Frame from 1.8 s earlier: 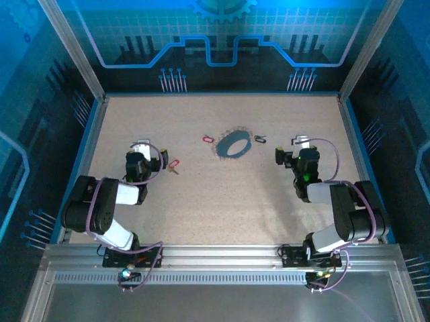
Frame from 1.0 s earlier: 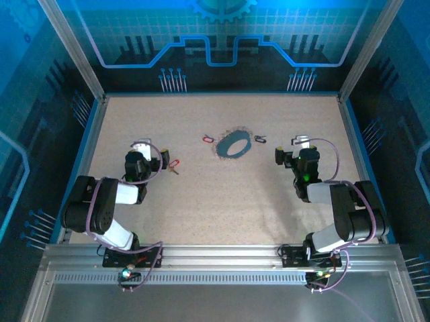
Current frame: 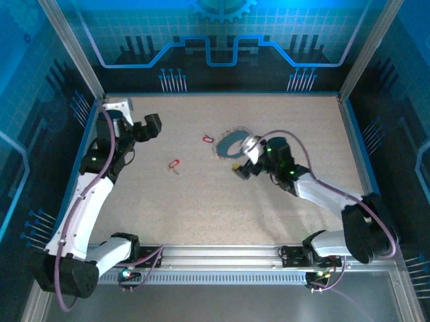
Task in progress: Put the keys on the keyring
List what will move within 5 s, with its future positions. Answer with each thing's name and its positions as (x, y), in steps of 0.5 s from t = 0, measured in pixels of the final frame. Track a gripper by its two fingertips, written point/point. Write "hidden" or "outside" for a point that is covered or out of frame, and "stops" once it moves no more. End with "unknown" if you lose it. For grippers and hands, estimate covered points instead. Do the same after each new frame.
oval metal keyring plate with small rings and tagged keys: (234, 144) (234, 144) (234, 144) (234, 143) (234, 142) (234, 142) (236, 144) (242, 152) (245, 156) stops
robot's left gripper: (130, 123)/(155, 117) (137, 142)/(156, 132) (136, 144)/(156, 135) (136, 145)/(156, 136) (139, 145)/(157, 135) (141, 147)/(159, 135) (141, 147)/(159, 136) (147, 147)/(163, 136) (149, 150)/(165, 138) stops
robot's right gripper: (235, 163)/(249, 144) (227, 169)/(228, 157) (231, 159)/(231, 152) (232, 159)/(232, 156) (237, 162)/(237, 156) (230, 160)/(230, 155) (231, 157)/(231, 156) (238, 166)/(238, 166) (260, 170)/(262, 163) (254, 178)/(256, 170) (256, 179)/(256, 176)

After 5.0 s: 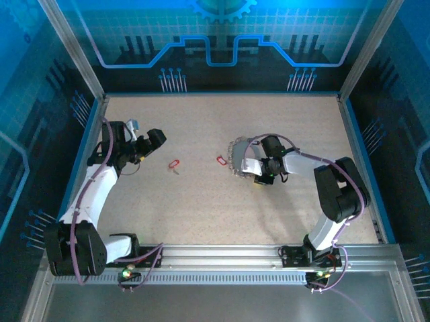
oval metal keyring plate with small rings and tagged keys: (246, 157) (246, 157) (246, 157) (246, 157) (246, 158) (246, 159) (246, 159) (246, 159) (248, 157) (248, 158) (236, 165)
robot's left gripper: (148, 150)/(164, 138) (148, 150)/(164, 138) (148, 150)/(164, 138) (148, 150)/(164, 138) (148, 151)/(163, 138) (147, 151)/(163, 139) (147, 151)/(163, 138) (147, 152)/(163, 139) (148, 148)/(164, 136) (163, 136)/(175, 137) (185, 148)/(192, 161)
robot's right gripper: (256, 179)/(256, 176) (256, 179)/(257, 172) (255, 179)/(257, 170) (250, 171)/(252, 164) (251, 175)/(252, 167) (255, 176)/(255, 168) (256, 176)/(256, 170) (254, 176)/(254, 173) (255, 169)/(255, 169) (252, 158)/(252, 158) (237, 163)/(237, 163)

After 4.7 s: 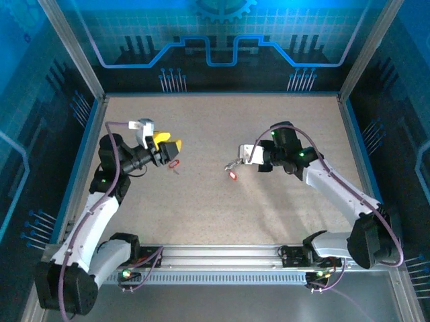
oval metal keyring plate with small rings and tagged keys: (247, 160) (230, 168) (213, 177) (210, 173) (209, 171) (208, 168) (208, 164) (208, 161) (208, 165) stops
robot's left gripper: (170, 135)/(180, 141) (188, 154)/(194, 166) (195, 166)/(198, 178) (194, 165)/(200, 176) (197, 170)/(198, 173) (194, 165)/(196, 168) (193, 163)/(197, 170) (194, 166)/(196, 170) (198, 166)/(201, 173) (198, 165)/(201, 170) (196, 164)/(199, 168)
robot's right gripper: (247, 156)/(247, 156) (228, 171)/(228, 171) (211, 174)/(211, 174) (206, 167)/(206, 167) (203, 162)/(203, 162) (200, 159)/(200, 159) (197, 156)/(197, 156) (202, 154)/(202, 154) stops

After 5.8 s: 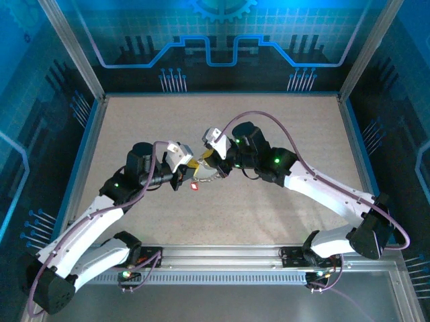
oval metal keyring plate with small rings and tagged keys: (208, 168) (210, 167) (211, 168) (214, 171) (217, 174) (217, 171) (216, 168) (216, 167) (215, 166) (216, 164) (218, 154)
robot's left gripper: (198, 165)/(199, 166) (198, 163)/(198, 164) (199, 163)/(199, 164) (202, 171)/(202, 172) (203, 173)/(204, 174) (197, 155)/(204, 182) (193, 150)/(202, 171) (169, 141)/(182, 156) (187, 146)/(197, 169) (192, 132)/(208, 155) (184, 131)/(205, 141)
robot's right gripper: (204, 156)/(204, 156) (204, 156)/(206, 154) (224, 147)/(231, 131) (232, 171)/(229, 155) (223, 171)/(223, 171) (225, 168)/(225, 168) (224, 165)/(224, 165) (224, 169)/(224, 168) (224, 166)/(224, 165) (221, 162)/(221, 161) (222, 152)/(222, 152)

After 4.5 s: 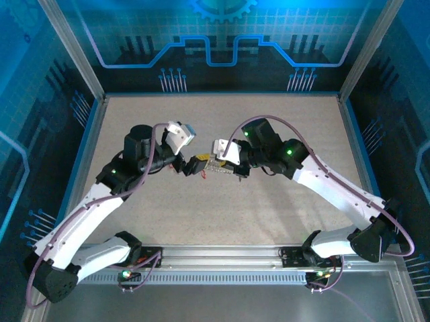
oval metal keyring plate with small rings and tagged keys: (216, 164) (218, 154) (214, 150) (213, 151) (212, 151) (212, 152) (207, 157) (202, 165) (202, 170) stops
robot's left gripper: (192, 132)/(208, 155) (184, 131)/(205, 142) (182, 138)/(203, 141) (183, 142)/(203, 143) (181, 140)/(199, 142) (172, 137)/(192, 139) (163, 139)/(183, 152) (180, 155)/(191, 181) (188, 162)/(193, 177) (190, 163)/(192, 170) (193, 169)/(193, 170)
robot's right gripper: (221, 162)/(221, 162) (222, 152)/(222, 152) (216, 149)/(216, 149) (215, 150)/(215, 149) (215, 151)/(215, 150) (215, 151)/(215, 151) (214, 155)/(214, 154) (212, 163)/(211, 163) (210, 169)/(210, 169) (208, 167)/(208, 167) (208, 166)/(208, 163)

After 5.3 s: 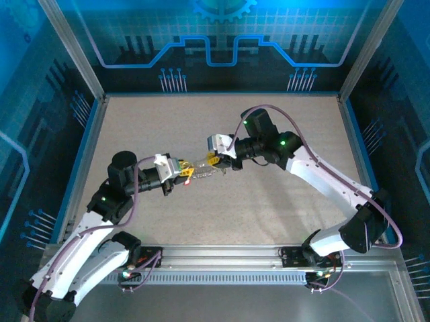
oval metal keyring plate with small rings and tagged keys: (203, 168) (206, 162) (201, 148) (201, 148) (201, 148) (201, 148) (201, 147) (200, 146) stops
robot's left gripper: (193, 166)/(193, 168) (191, 162)/(192, 164) (186, 153)/(187, 155) stops
robot's right gripper: (208, 162)/(208, 158) (218, 156)/(219, 149) (203, 164)/(204, 157) (196, 156)/(197, 151) (193, 149)/(194, 148) (193, 147)/(193, 147) (193, 149)/(194, 145) (193, 149)/(193, 145) (192, 149)/(193, 145) (192, 147)/(194, 142) (191, 144)/(193, 141)

